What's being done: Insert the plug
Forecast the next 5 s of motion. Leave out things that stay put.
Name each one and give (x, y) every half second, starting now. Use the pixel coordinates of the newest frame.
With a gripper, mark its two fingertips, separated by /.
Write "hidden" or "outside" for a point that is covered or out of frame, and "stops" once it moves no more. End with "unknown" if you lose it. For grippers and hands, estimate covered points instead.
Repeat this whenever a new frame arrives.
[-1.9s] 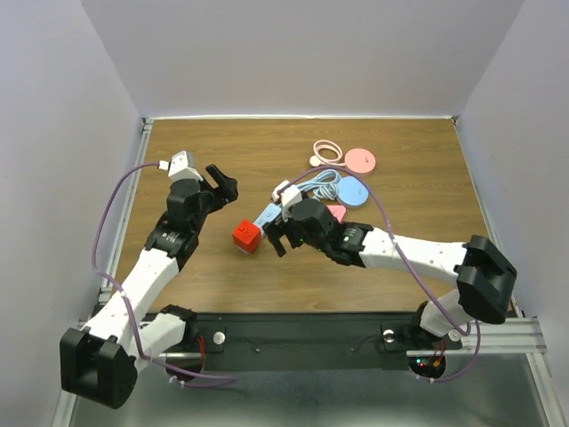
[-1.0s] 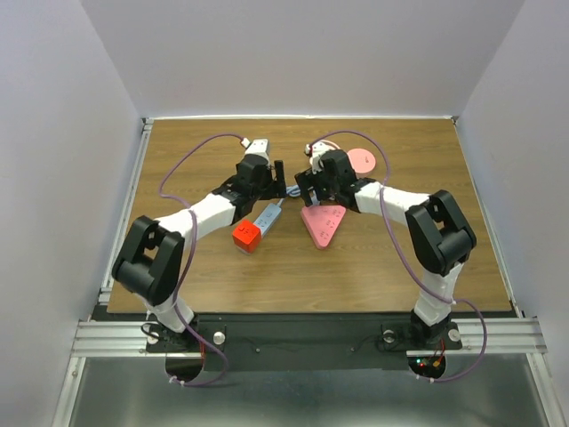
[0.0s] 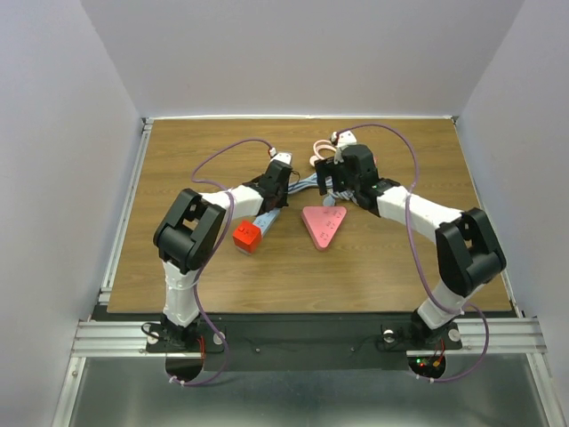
light blue power strip with cord: (284, 207) (270, 204) (258, 200) (252, 198) stops
pink triangular power strip: (324, 223) (324, 223) (324, 223) (324, 224) (325, 227) (331, 235) (332, 239) (332, 239) (332, 240) (333, 240) (325, 233)
blue round socket with cord and plug: (355, 191) (357, 194) (357, 194) (357, 194) (357, 195) (359, 198) (359, 198) (359, 198) (362, 202) (363, 204) (368, 208)
robot's left gripper: (278, 198)/(278, 198) (253, 193)/(253, 193) (228, 188)/(248, 185) (266, 181)/(290, 180) (286, 204)/(309, 205) (297, 217)/(317, 218) (297, 229)/(316, 228) (298, 228)/(317, 224) (304, 240)/(322, 236) (312, 238)/(322, 235) (295, 224)/(304, 221)
robot's right gripper: (320, 180)/(346, 171) (332, 176)/(357, 168) (327, 187)/(350, 180) (330, 190)/(348, 186) (340, 191)/(343, 190) (344, 193)/(347, 193) (345, 193)/(347, 193) (345, 193)/(347, 193) (347, 196)/(350, 196) (348, 197)/(350, 197) (355, 198)/(358, 197)

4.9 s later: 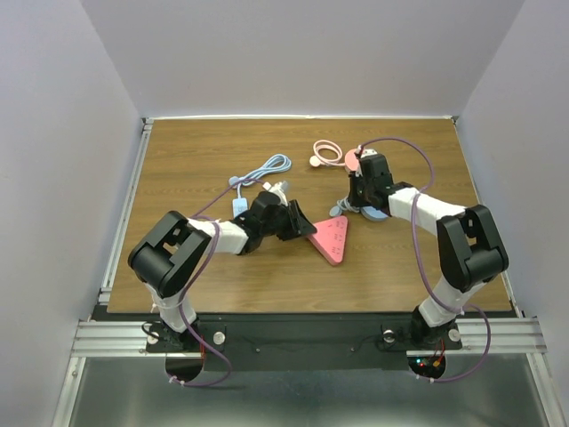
pink triangular power strip: (331, 238) (300, 217) stops
blue round socket with cord and plug: (366, 206) (373, 213) (377, 214) (377, 214) (377, 214) (378, 216) (371, 219) (367, 219) (366, 219) (363, 234) (357, 247)
robot's left gripper: (305, 231)/(314, 228) (277, 211)/(285, 207) (270, 209)/(283, 204) (257, 205)/(277, 200) (270, 201)/(292, 198) (286, 199)/(308, 201) (319, 205)/(339, 215) (326, 209)/(345, 220) (333, 215)/(342, 221) (325, 233)/(332, 241) (324, 232)/(329, 241)
robot's right gripper: (352, 198)/(355, 198) (359, 204)/(363, 204) (340, 186)/(365, 178) (339, 208)/(362, 200) (344, 212)/(367, 205) (350, 211)/(363, 208) (344, 212)/(356, 211) (340, 207)/(351, 207) (339, 207)/(350, 207) (342, 196)/(367, 188) (332, 223)/(345, 204)

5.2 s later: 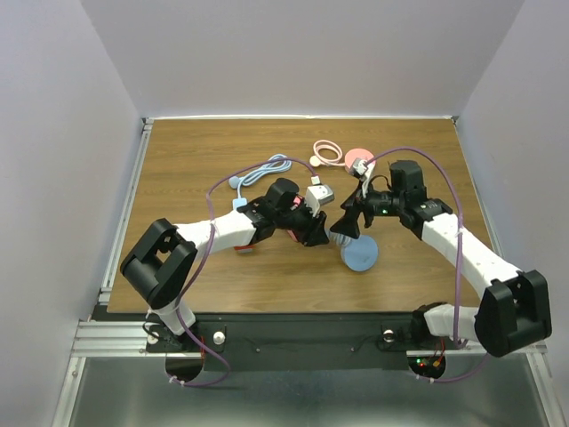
blue round socket with cord and plug: (354, 249) (352, 250) (351, 250) (347, 245) (344, 240) (339, 234) (334, 230) (331, 227) (330, 226) stops
robot's left gripper: (323, 232)/(329, 241) (325, 234)/(330, 242) (323, 232)/(328, 240) (319, 227)/(325, 235) (299, 197)/(319, 211) (290, 195)/(312, 202) (281, 195)/(304, 199) (272, 197)/(296, 199) (271, 204)/(294, 205) stops
robot's right gripper: (330, 228)/(339, 208) (328, 236)/(336, 218) (327, 233)/(329, 227) (325, 233)/(327, 227) (325, 219)/(329, 214) (316, 211)/(320, 206) (314, 203)/(318, 198) (311, 200)/(316, 196) (309, 200)/(314, 196) (307, 201)/(311, 197) (311, 193)/(315, 190)

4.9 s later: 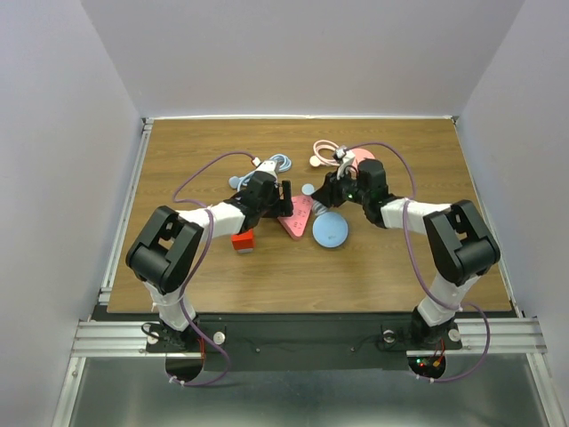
robot's left gripper: (270, 206)/(292, 207) (271, 206)/(291, 206) (271, 205)/(290, 205) (271, 205)/(290, 205) (270, 204)/(288, 204) (270, 204)/(288, 203) (269, 203)/(287, 203) (265, 200)/(283, 200) (291, 191)/(310, 192) (296, 195)/(312, 196) (301, 195)/(312, 196)
robot's right gripper: (310, 195)/(315, 192) (308, 199)/(313, 196) (308, 202)/(312, 199) (310, 201)/(315, 199) (312, 202)/(316, 200) (312, 201)/(316, 198) (313, 202)/(317, 199) (314, 203)/(319, 200) stops

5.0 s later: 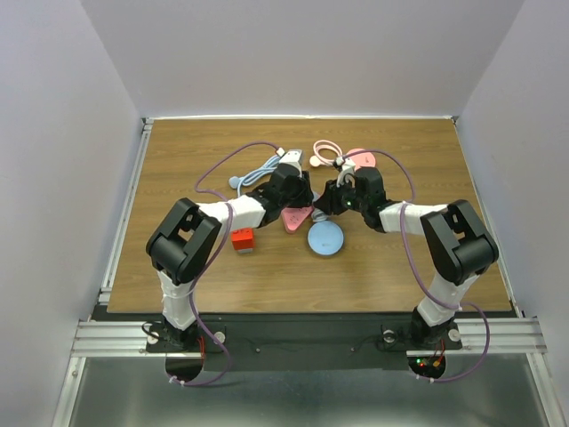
pink triangular power strip: (295, 208) (297, 207) (298, 206) (298, 206) (299, 206) (299, 203) (299, 201) (300, 199) stops
robot's right gripper: (317, 205)/(322, 202) (317, 210)/(329, 205) (322, 211)/(337, 208) (322, 201)/(330, 200) (322, 203)/(325, 202) (321, 202)/(324, 202) (317, 204)/(320, 204) (317, 204)/(320, 204) (317, 205)/(320, 205) (316, 213)/(328, 213) (337, 199)/(348, 201)

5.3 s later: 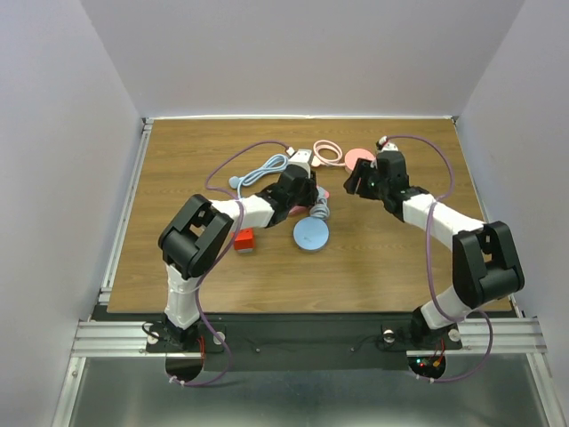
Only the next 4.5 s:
pink round socket with cord and plug: (348, 158) (348, 158) (348, 158) (348, 158) (348, 158) (348, 169) (361, 184) (371, 201) (378, 198) (382, 195)
robot's left gripper: (308, 195)/(317, 196) (282, 193)/(304, 195) (270, 180)/(292, 179) (272, 174)/(294, 173) (275, 178)/(297, 177) (280, 188)/(301, 187) (297, 188)/(302, 188) (296, 191)/(296, 191) (287, 211)/(300, 212) (280, 241)/(290, 244)
robot's right gripper: (343, 184)/(358, 187) (328, 165)/(345, 164) (316, 158)/(331, 152) (322, 164)/(334, 157) (322, 169)/(333, 160) (323, 169)/(325, 168) (338, 174)/(340, 173) (352, 180)/(356, 179) (363, 177)/(366, 177) (369, 171)/(373, 170)

